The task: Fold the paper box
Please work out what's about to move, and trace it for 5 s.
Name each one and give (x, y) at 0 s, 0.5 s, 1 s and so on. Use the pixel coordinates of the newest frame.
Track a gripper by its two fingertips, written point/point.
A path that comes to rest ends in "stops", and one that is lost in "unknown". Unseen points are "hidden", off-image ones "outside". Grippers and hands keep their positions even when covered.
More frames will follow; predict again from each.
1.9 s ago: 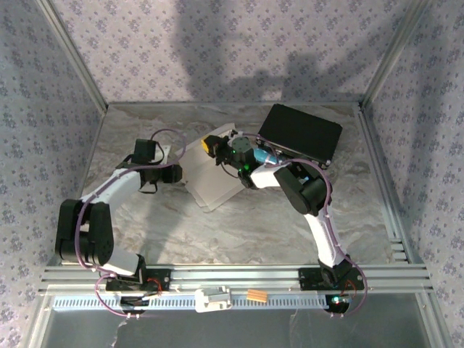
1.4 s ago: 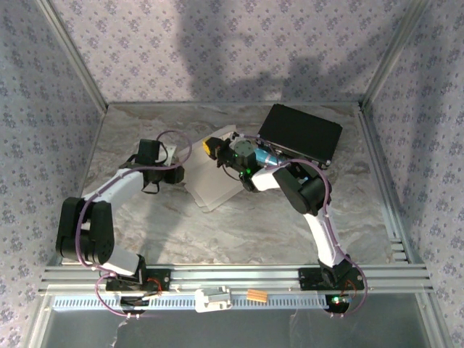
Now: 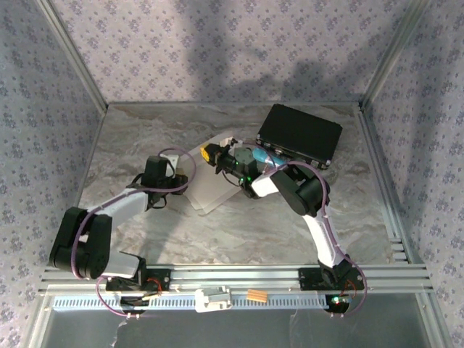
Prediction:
white paper box: (215, 170) (218, 170) (219, 173) (220, 175) (220, 174) (223, 173) (224, 171) (223, 169) (218, 176) (213, 182) (210, 187)
robot's left gripper: (177, 180)/(185, 180) (185, 184)/(190, 185) (184, 183)/(192, 184) (186, 183)/(192, 184) (184, 180)/(193, 182) (185, 177)/(192, 179) (186, 174)/(193, 175) (186, 172)/(190, 172) (186, 169)/(189, 169) (179, 187)/(181, 187) (174, 191)/(174, 191)
robot's right gripper: (202, 148)/(202, 148) (206, 148)/(206, 149) (207, 152)/(207, 152) (209, 153)/(209, 153) (208, 152)/(208, 152) (211, 153)/(211, 153) (212, 151)/(212, 151) (210, 148)/(210, 148) (209, 146)/(209, 146) (202, 161)/(202, 161) (195, 163)/(195, 163)

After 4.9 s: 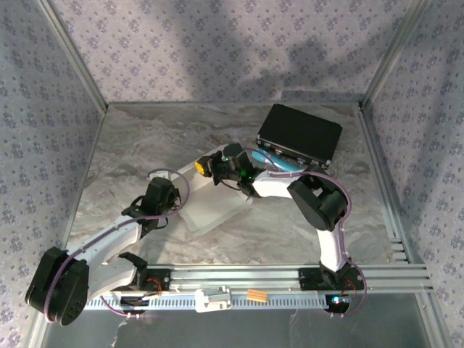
white paper box: (210, 188) (210, 186) (210, 183) (211, 182) (212, 182) (213, 180) (213, 175) (214, 175) (214, 177) (214, 178) (214, 173)
robot's left gripper: (174, 193)/(175, 193) (175, 185)/(179, 184) (178, 184)/(182, 183) (181, 183)/(182, 183) (179, 182)/(180, 182) (176, 177)/(176, 177) (176, 164)/(177, 164) stops
robot's right gripper: (196, 165)/(196, 165) (199, 159)/(199, 159) (203, 161)/(203, 161) (205, 160)/(205, 161) (205, 157)/(206, 160) (215, 147)/(224, 160) (244, 116)/(254, 125) (236, 128)/(245, 133) (233, 141)/(242, 145) (234, 143)/(243, 149) (232, 137)/(236, 142)

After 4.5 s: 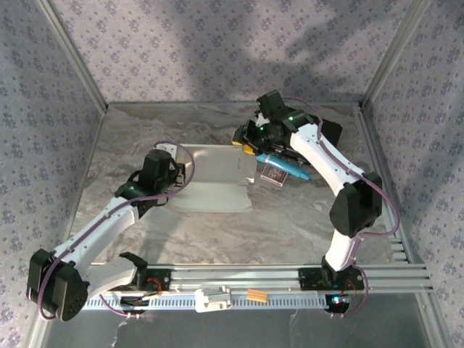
white paper box: (214, 178) (214, 173) (214, 172) (215, 171) (216, 170) (215, 170) (215, 171) (218, 153) (221, 135) (221, 128) (219, 128)
robot's left gripper: (180, 166)/(180, 166) (178, 165)/(179, 165) (179, 163)/(179, 163) (180, 159)/(181, 160) (180, 159)/(181, 159) (180, 159)/(181, 159) (180, 159)/(181, 159) (177, 148)/(177, 148) (191, 138)/(191, 138) stops
robot's right gripper: (234, 143)/(243, 149) (232, 137)/(236, 141) (233, 131)/(239, 140) (252, 173)/(261, 180) (244, 166)/(250, 169) (242, 166)/(247, 169) (229, 168)/(233, 171) (259, 123)/(266, 128) (272, 111)/(274, 116) (260, 115)/(261, 118) (253, 113)/(256, 116)

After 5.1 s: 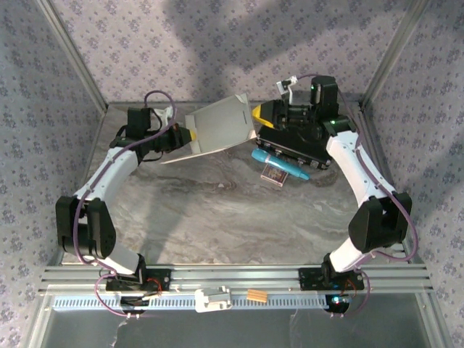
white paper box: (219, 128) (217, 128) (213, 130) (214, 137) (219, 146) (221, 159) (216, 183) (215, 186) (213, 189) stops
robot's left gripper: (194, 137)/(194, 137) (193, 139)/(193, 138) (191, 140)/(191, 140) (188, 143)/(188, 142) (189, 144)/(190, 143) (191, 153)/(192, 153) (187, 191)/(188, 191) (187, 199)/(188, 199) (187, 200)/(187, 200) (186, 198)/(187, 198) (186, 188)/(186, 188)
robot's right gripper: (252, 114)/(255, 117) (246, 116)/(250, 118) (240, 119)/(245, 120) (237, 131)/(244, 131) (245, 137)/(248, 137) (249, 146)/(249, 146) (239, 180)/(240, 180) (236, 186)/(238, 186) (232, 187)/(238, 187) (237, 186)/(238, 186) (239, 179)/(240, 179)

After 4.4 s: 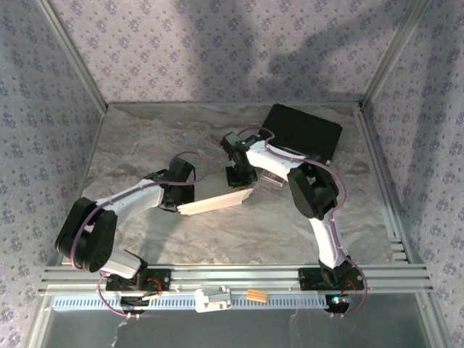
robot's left gripper: (186, 199)/(187, 199) (186, 189)/(187, 189) (184, 186)/(185, 186) (183, 197)/(184, 197) (183, 197)/(183, 197) (181, 197)/(182, 197) (181, 197)/(182, 197) (181, 196)/(182, 196) (181, 196)/(181, 196) (180, 197)/(181, 197) (184, 199)/(184, 199)
robot's right gripper: (237, 187)/(238, 187) (240, 181)/(241, 180) (236, 175)/(236, 175) (231, 181)/(232, 181) (229, 182)/(232, 181) (226, 182)/(230, 181) (225, 182)/(230, 181) (225, 182)/(230, 181) (225, 182)/(230, 181) (225, 181)/(228, 180) (234, 188)/(235, 187)

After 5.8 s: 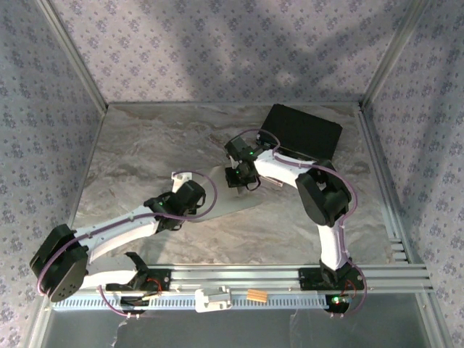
robot's left gripper: (184, 195)/(185, 195) (185, 195)/(185, 195) (186, 197)/(186, 197) (190, 194)/(191, 194) (191, 194)/(192, 194) (190, 196)/(197, 196) (191, 193)/(194, 193) (193, 193)/(194, 193) (193, 193)/(194, 193) (190, 189)/(197, 187) (189, 187)/(196, 185)
robot's right gripper: (231, 184)/(233, 184) (233, 182)/(233, 182) (237, 189)/(237, 188) (234, 183)/(242, 183) (241, 182)/(242, 182) (243, 188)/(244, 188) stops

